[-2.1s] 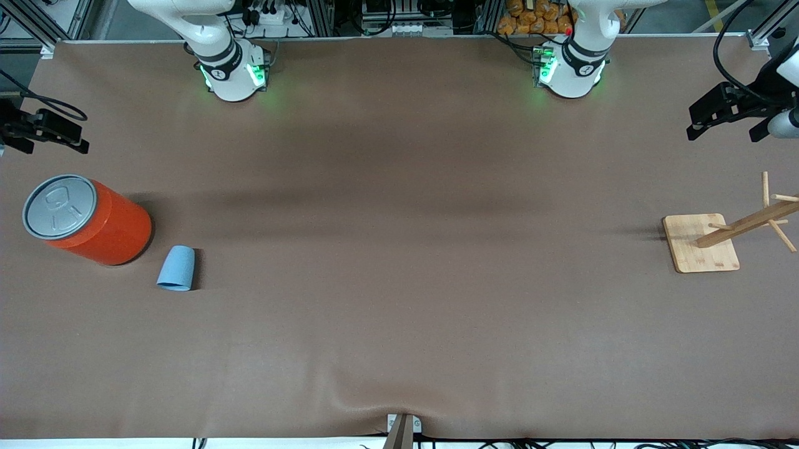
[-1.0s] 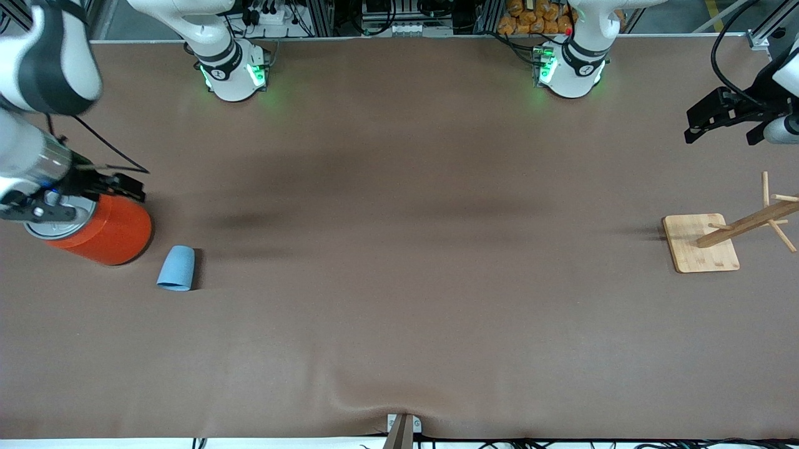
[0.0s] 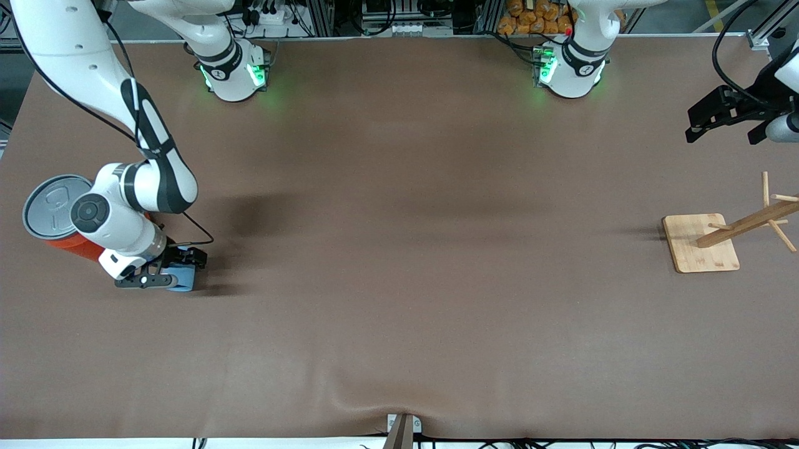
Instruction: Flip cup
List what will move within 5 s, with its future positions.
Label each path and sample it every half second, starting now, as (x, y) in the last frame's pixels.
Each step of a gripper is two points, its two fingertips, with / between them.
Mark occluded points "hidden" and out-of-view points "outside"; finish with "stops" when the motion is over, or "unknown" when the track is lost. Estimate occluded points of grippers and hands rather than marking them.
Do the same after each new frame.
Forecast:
light blue cup: (177, 268) (174, 271) (171, 273) (168, 274) (160, 282) (218, 275) (310, 260) (359, 243) (364, 241) (366, 238) (366, 232)
robot's left gripper: (690, 139)/(747, 139) (690, 139)/(747, 139) (687, 138)/(745, 139) (687, 138)/(744, 140) (685, 140)/(742, 141) (689, 140)/(745, 141) (693, 139)/(751, 140) (694, 144)/(752, 150) (706, 144)/(765, 149) (695, 145)/(753, 151) (624, 161)/(669, 176)
robot's right gripper: (167, 266)/(200, 265) (161, 271)/(194, 268) (149, 277)/(183, 271) (151, 279)/(184, 271) (149, 283)/(176, 272) (171, 307)/(194, 285) (301, 284)/(309, 256) (357, 260)/(359, 233) (359, 263)/(361, 231) (325, 245)/(337, 209) (207, 231)/(242, 198)

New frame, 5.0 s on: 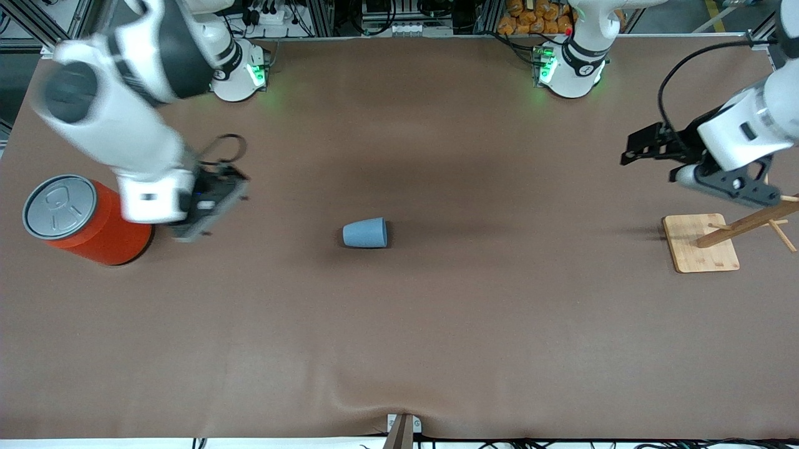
light blue cup: (366, 232) (366, 232) (366, 232) (366, 232) (366, 232) (366, 232) (366, 232) (367, 235) (369, 239) (370, 242) (377, 250)
robot's left gripper: (625, 160)/(670, 175) (571, 190)/(606, 205) (518, 199)/(545, 211) (476, 211)/(497, 220) (435, 220)/(446, 228) (413, 224)/(422, 230) (391, 221)/(401, 227) (377, 223)/(387, 227) (370, 226)/(377, 228) (369, 232)/(370, 232) (375, 246)/(376, 246)
robot's right gripper: (210, 231)/(245, 198) (82, 210)/(130, 187) (51, 169)/(101, 158) (37, 141)/(86, 140) (28, 134)/(78, 137) (9, 145)/(61, 149) (9, 149)/(62, 152) (16, 153)/(68, 156) stops

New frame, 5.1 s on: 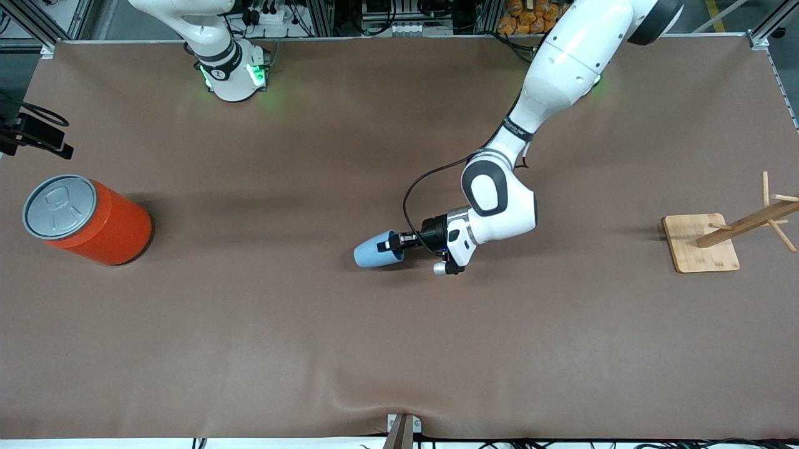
light blue cup: (378, 251) (421, 251) (508, 250) (581, 236) (596, 239) (596, 244) stops
robot's left gripper: (377, 248)/(378, 248) (415, 250)/(416, 250) (500, 249)/(502, 249) (577, 237)/(579, 236) (585, 241)/(587, 241) (585, 248)/(587, 248) (580, 253)/(589, 250) (599, 262)/(631, 250) (661, 228)/(708, 219) (676, 205)/(729, 202) (687, 171)/(744, 168)
robot's right gripper: (18, 151)/(69, 154) (19, 151)/(70, 154) (20, 150)/(72, 153) (22, 150)/(74, 153) (32, 158)/(82, 161) (34, 159)/(84, 161) (30, 151)/(80, 154) stops

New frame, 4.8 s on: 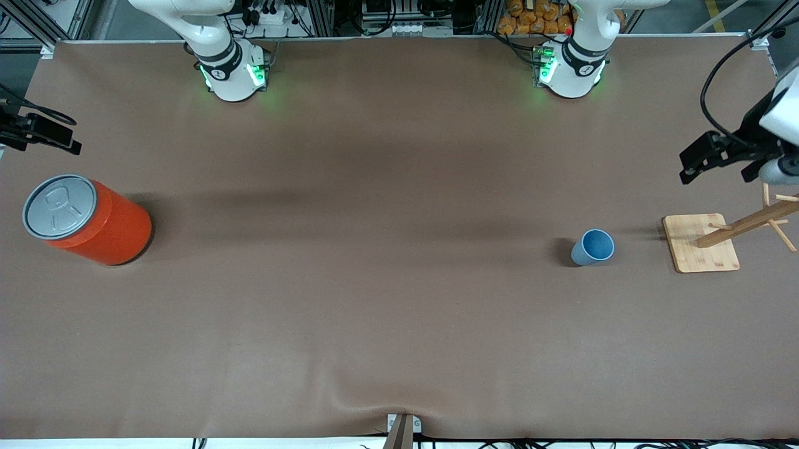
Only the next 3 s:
robot's left gripper: (685, 180)/(742, 177) (696, 170)/(752, 166) (685, 159)/(740, 156) (675, 147)/(729, 148) (677, 144)/(731, 146) (681, 143)/(737, 144) (684, 141)/(738, 142)

